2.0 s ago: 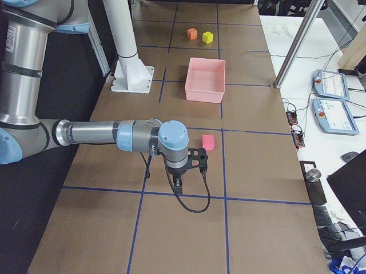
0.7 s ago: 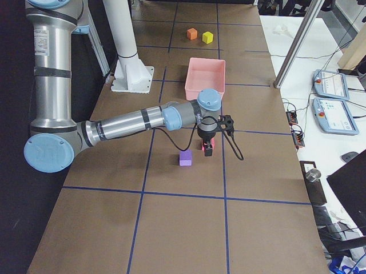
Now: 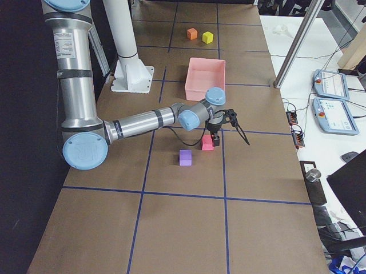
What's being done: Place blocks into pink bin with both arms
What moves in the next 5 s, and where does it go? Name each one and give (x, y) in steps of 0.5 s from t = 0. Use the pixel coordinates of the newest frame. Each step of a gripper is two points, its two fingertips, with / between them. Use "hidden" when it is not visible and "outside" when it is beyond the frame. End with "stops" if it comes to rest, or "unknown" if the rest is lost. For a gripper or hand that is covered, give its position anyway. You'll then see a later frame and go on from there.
red block: (208, 142) (208, 142) (208, 141) (210, 137) (212, 133) (216, 112) (221, 81) (218, 83) (215, 86) (212, 88) (212, 88)
robot's left gripper: outside outside outside outside outside outside outside outside outside (216, 0)/(210, 5) (214, 19)/(206, 23)
robot's right gripper: (210, 131)/(214, 145) (207, 134)/(211, 147) (203, 136)/(208, 149) (204, 137)/(208, 150) (206, 135)/(209, 144) (218, 110)/(219, 118) (222, 80)/(220, 87) (212, 66)/(209, 72) (210, 63)/(207, 72) (220, 71)/(220, 82) (230, 101)/(236, 114)

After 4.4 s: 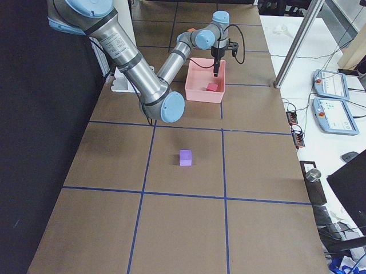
yellow block: hidden hidden hidden (208, 38) (207, 38) (207, 38) (208, 39) (209, 42) (211, 45) (211, 51) (206, 64)
robot's left gripper: outside/(210, 1) (214, 15)/(207, 19) (214, 24)/(207, 27) (212, 30)/(205, 33) (210, 32)/(204, 36) (208, 37)/(201, 40) (207, 40)/(203, 42) (213, 38)/(209, 40) (219, 39)/(217, 42) (210, 49)/(209, 54) (209, 48)/(207, 55)
robot's right gripper: (217, 67)/(216, 77) (229, 92)/(232, 104) (227, 124)/(235, 139) (219, 137)/(228, 153) (218, 139)/(227, 155) (217, 140)/(226, 157) (216, 141)/(225, 157) (211, 147)/(220, 164) (202, 153)/(211, 170) (199, 152)/(206, 170) (193, 151)/(197, 168)

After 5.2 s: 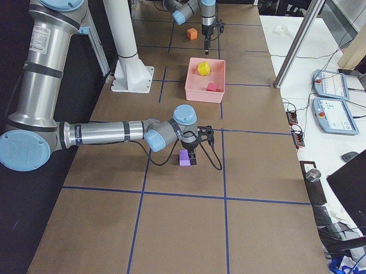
purple block: (185, 158) (185, 158) (185, 159) (186, 157) (188, 154) (197, 117) (203, 86) (201, 70) (200, 83) (203, 80) (205, 78)
robot's left gripper: (209, 48)/(207, 55) (208, 48)/(206, 55) (208, 48)/(206, 55) (208, 48)/(206, 55) (208, 48)/(206, 54) (206, 42)/(202, 48) (211, 28)/(205, 33) (210, 18)/(203, 22) (205, 18)/(198, 21) (202, 19)/(194, 22) (199, 27)/(191, 30)
robot's right gripper: (192, 147)/(194, 163) (187, 146)/(189, 161) (184, 150)/(186, 165) (183, 153)/(185, 167) (186, 150)/(188, 159) (196, 118)/(196, 126) (204, 79)/(202, 86) (203, 66)/(200, 73) (202, 65)/(199, 74) (204, 73)/(203, 84) (203, 82)/(205, 94)

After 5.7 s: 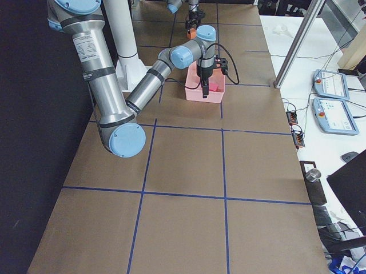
orange block: (192, 34) (192, 34) (193, 37) (197, 44) (201, 50) (204, 60) (202, 78) (202, 84) stops
robot's left gripper: (197, 31)/(189, 34) (195, 34)/(188, 37) (196, 35)/(191, 37) (208, 33)/(203, 36) (211, 39)/(207, 43) (204, 61)/(201, 66) (202, 63)/(199, 71) (210, 48)/(206, 55) (223, 22)/(217, 27) outside/(215, 2) outside
robot's right gripper: (203, 86)/(205, 98) (206, 88)/(208, 100) (216, 103)/(221, 117) (206, 134)/(215, 151) (190, 153)/(197, 172) (188, 155)/(195, 174) (187, 155)/(194, 175) (186, 156)/(193, 176) (186, 157)/(191, 177) (184, 160)/(187, 180) (182, 161)/(184, 181)

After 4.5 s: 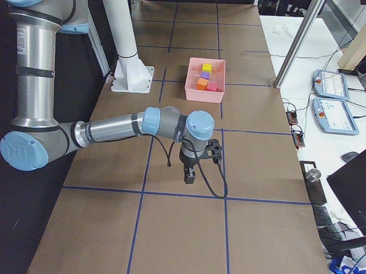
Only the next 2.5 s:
robot's left gripper: outside/(215, 2) outside outside stops
robot's right gripper: (184, 160)/(187, 180) (182, 161)/(184, 181) (184, 165)/(186, 185) stops

